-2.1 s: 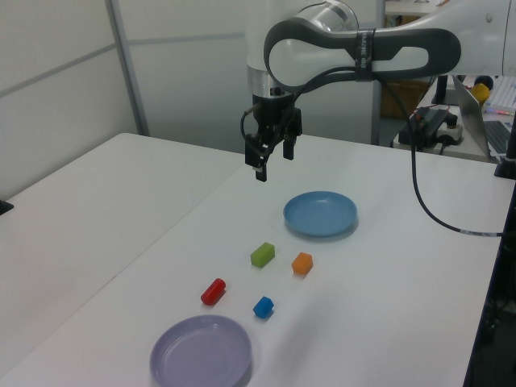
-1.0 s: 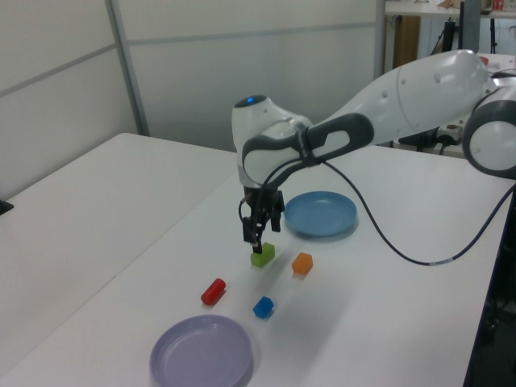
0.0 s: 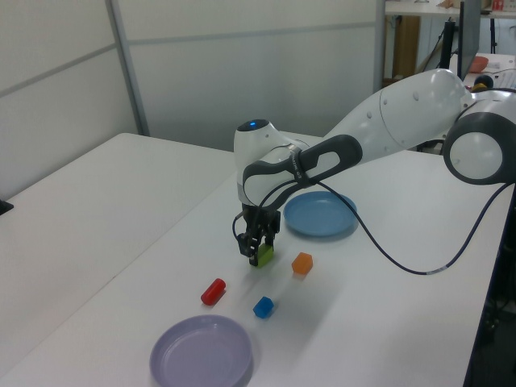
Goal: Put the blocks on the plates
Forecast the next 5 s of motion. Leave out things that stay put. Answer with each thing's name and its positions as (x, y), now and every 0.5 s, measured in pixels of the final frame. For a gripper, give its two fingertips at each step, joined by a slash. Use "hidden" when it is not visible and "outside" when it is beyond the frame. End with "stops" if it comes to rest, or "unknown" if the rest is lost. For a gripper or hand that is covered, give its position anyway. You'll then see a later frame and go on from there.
green block: (262, 256) (286, 202) (310, 213) (308, 215) stops
orange block: (302, 264) (302, 264) (302, 264) (302, 264) (302, 264) (302, 264) (303, 263) (307, 234) (320, 214) (321, 218) (326, 220)
gripper: (270, 252)/(256, 265) (293, 201)/(277, 212) (319, 211)/(303, 220) (320, 206)/(299, 220) (316, 211)/(296, 226) (315, 247)/(298, 266) (310, 260)/(298, 275) (311, 226)/(301, 236) (325, 215)/(315, 224) (328, 211)/(313, 222) (298, 212)/(279, 226)

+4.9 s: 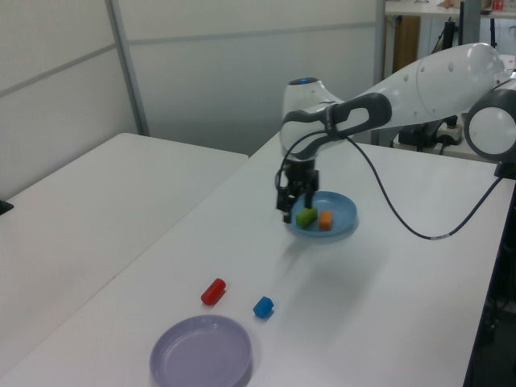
red cylinder block: (213, 292) (213, 292) (213, 292) (213, 292) (214, 292) (210, 277) (192, 305) (193, 327) (195, 341) stops
gripper: (312, 208)/(293, 222) (254, 243)/(235, 261) (231, 267)/(211, 288) (226, 277)/(206, 299) (225, 282)/(207, 302) (218, 272)/(204, 287) (201, 291)/(186, 308) (203, 325)/(189, 347) (208, 317)/(188, 349) (252, 269)/(229, 294) (275, 282)/(254, 306)

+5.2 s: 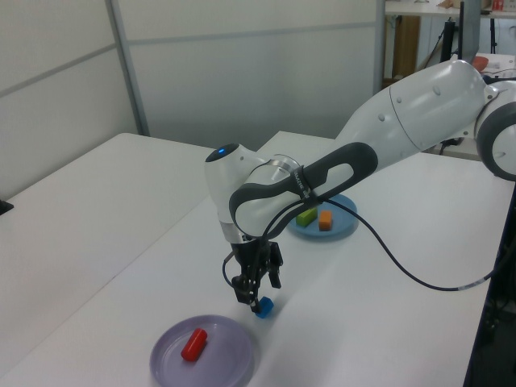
blue block: (264, 307) (264, 307) (263, 304) (249, 311) (229, 329) (224, 351) stops
gripper: (276, 287)/(257, 311) (277, 299)/(266, 314) (273, 300)/(265, 311) (263, 285)/(256, 297) (234, 325)/(228, 340) (230, 344)/(221, 364) (221, 294)/(202, 326) (277, 218)/(254, 246) (319, 158)/(295, 181) (317, 137)/(294, 159) (318, 137)/(296, 158)

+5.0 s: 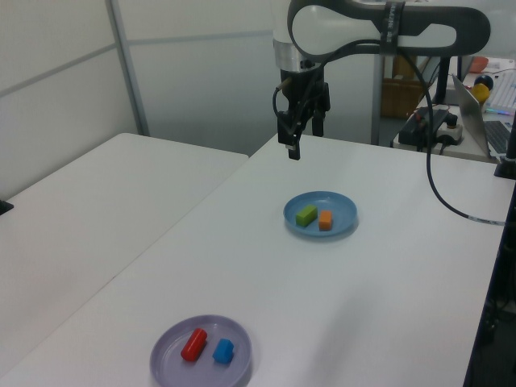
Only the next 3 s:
gripper: (318, 137)/(296, 158) (332, 130)/(311, 151) (334, 130)/(312, 150) (329, 136)/(304, 156) (327, 132)/(300, 151) (325, 133)/(298, 153) (324, 135)/(296, 153)

